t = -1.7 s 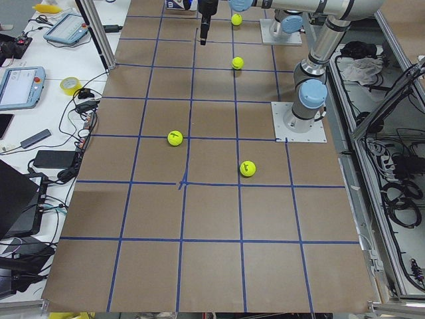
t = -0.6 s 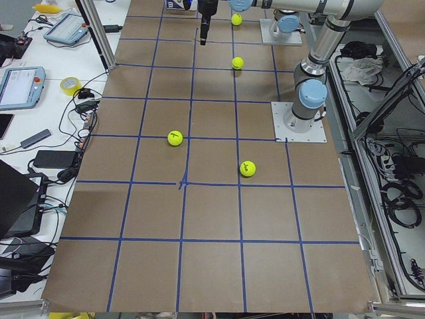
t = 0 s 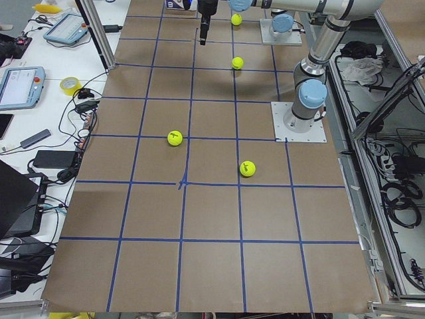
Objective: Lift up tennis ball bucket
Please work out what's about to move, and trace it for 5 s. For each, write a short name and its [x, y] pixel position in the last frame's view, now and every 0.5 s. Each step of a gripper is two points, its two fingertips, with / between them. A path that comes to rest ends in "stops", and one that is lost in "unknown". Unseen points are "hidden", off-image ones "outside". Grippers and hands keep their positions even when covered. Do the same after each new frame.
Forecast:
clear tennis ball can: [175, 2] [175, 2] [175, 2] [175, 2] [175, 2] [175, 2] hidden hidden [163, 3] [168, 19] [174, 36]
robot's right gripper: outside outside [167, 2]/outside [168, 5]/outside [169, 8]/[170, 1] [170, 10]/[171, 4] [169, 5]/outside [163, 2]/outside [162, 10]/[155, 3] [171, 29]/[160, 24] [186, 49]/[174, 48]

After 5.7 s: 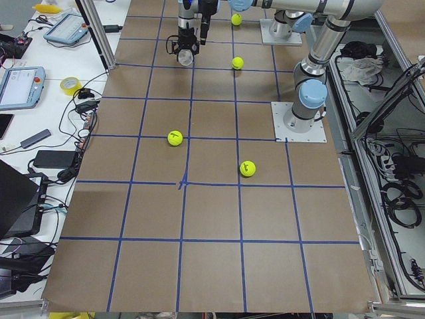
clear tennis ball can: [185, 56] [185, 67] [185, 67] [184, 66] [184, 66] [184, 66] [184, 66] hidden hidden hidden hidden
robot's left gripper: [203, 46]/[205, 34] [203, 46]/[205, 34] [202, 46]/[204, 34] [199, 49]/[201, 36] [195, 67]/[194, 51] [188, 78]/[185, 61] [188, 76]/[184, 60] [187, 71]/[186, 65] [184, 60]/[184, 58] [176, 41]/[176, 40] [169, 37]/[169, 36]
robot's right gripper: [193, 62]/[180, 62] [195, 66]/[179, 66] [190, 62]/[174, 60] [184, 40]/[169, 36] [190, 23]/[177, 19] [194, 11]/[185, 5] outside outside outside outside [200, 1]/outside

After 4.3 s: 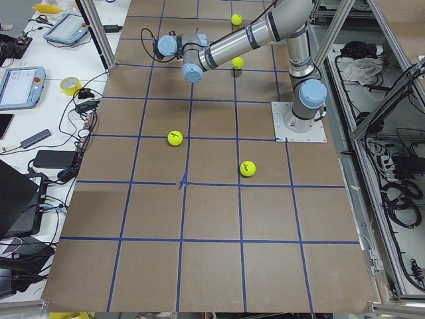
robot's left gripper: [179, 47]/[179, 46] [171, 38]/[171, 37] [170, 38]/[170, 37] [171, 50]/[172, 50] [171, 51]/[171, 50] [173, 48]/[173, 47] [174, 46]/[174, 45] [173, 48]/[175, 43] [163, 35]/[168, 24] [176, 23]/[181, 12] [199, 38]/[202, 26]

